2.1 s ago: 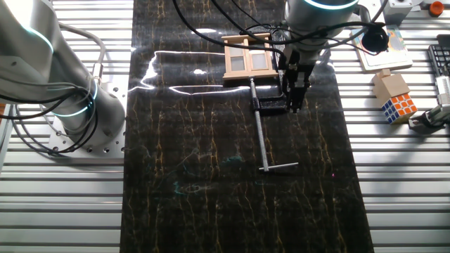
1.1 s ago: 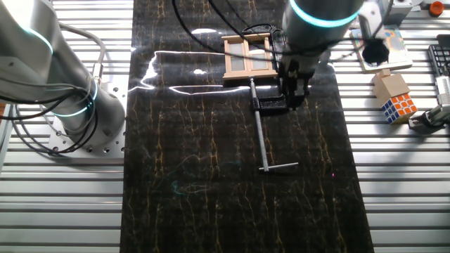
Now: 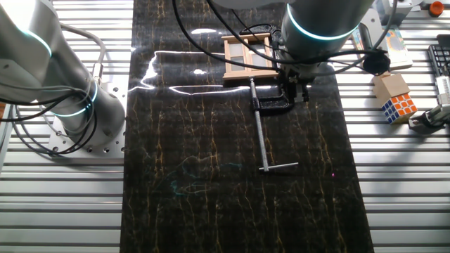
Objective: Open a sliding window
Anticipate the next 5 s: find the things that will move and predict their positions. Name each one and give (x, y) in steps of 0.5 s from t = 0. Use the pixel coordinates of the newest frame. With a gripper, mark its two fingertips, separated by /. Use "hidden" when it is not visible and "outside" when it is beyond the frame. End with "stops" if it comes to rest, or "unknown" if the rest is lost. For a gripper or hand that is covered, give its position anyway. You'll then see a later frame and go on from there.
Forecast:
gripper: (286, 91)/(286, 91) (286, 91)/(286, 91) (286, 91)/(286, 91) (286, 91)/(286, 91) (286, 91)/(286, 91) (287, 87)/(287, 87) (283, 76)/(283, 76) (280, 70)/(280, 70) stops

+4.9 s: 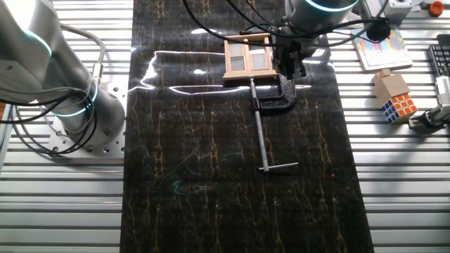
gripper: (279, 71)/(279, 71) (265, 64)/(265, 64) (253, 58)/(253, 58) (251, 52)/(251, 52) stops

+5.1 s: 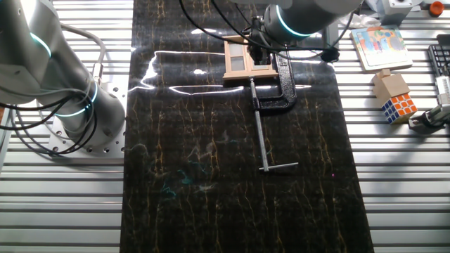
gripper: (250, 52)/(250, 52) (250, 53)/(250, 53) (247, 55)/(247, 55) (242, 55)/(242, 55) (238, 55)/(238, 55) stops

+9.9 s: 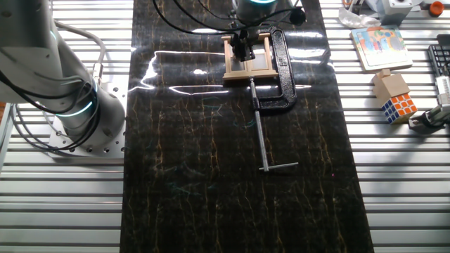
wood-framed sliding window sash: (238, 63) (238, 63) (238, 63) (238, 63) (238, 63) (238, 59) (238, 56) (237, 54) stops
gripper: (237, 59)/(237, 59) (236, 59)/(236, 59) (236, 59)/(236, 59) (236, 58)/(236, 58) (235, 57)/(235, 57) (235, 52)/(235, 52) (235, 50)/(235, 50) (234, 48)/(234, 48) (234, 45)/(234, 45) (234, 43)/(234, 43) (233, 40)/(233, 40)

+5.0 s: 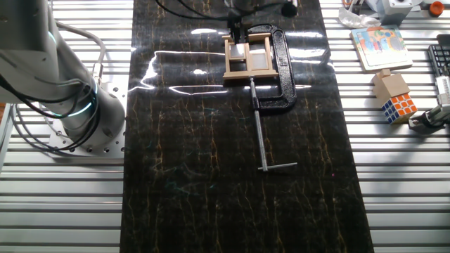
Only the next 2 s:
gripper: (233, 40)/(233, 40) (233, 35)/(233, 35) (232, 26)/(232, 26) (225, 5)/(225, 5) outside

